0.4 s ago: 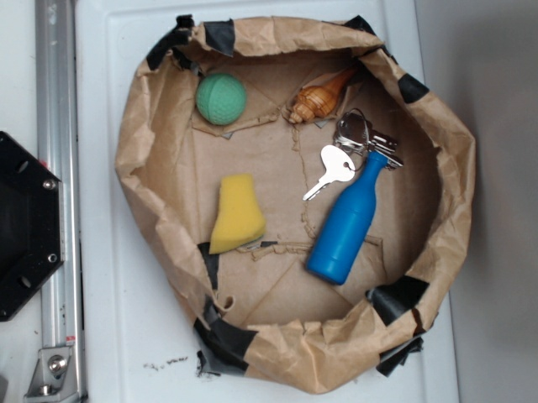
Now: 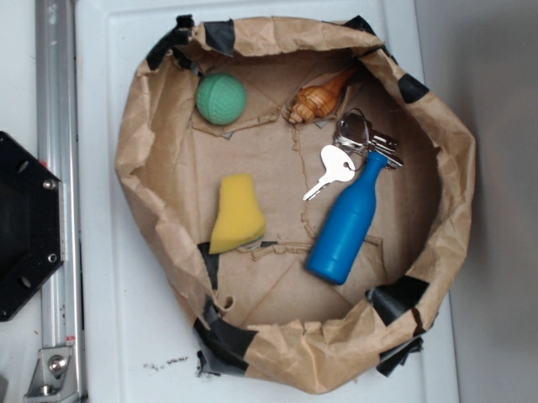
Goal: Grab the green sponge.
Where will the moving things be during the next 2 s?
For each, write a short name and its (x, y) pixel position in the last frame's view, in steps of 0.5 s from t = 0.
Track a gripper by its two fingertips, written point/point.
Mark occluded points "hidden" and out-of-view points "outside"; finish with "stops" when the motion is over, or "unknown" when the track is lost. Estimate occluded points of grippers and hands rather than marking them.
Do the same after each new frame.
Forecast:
black robot gripper: outside (129, 160)/(181, 213) (225, 164)/(290, 189) (205, 185)/(273, 204) (206, 206)/(273, 222)

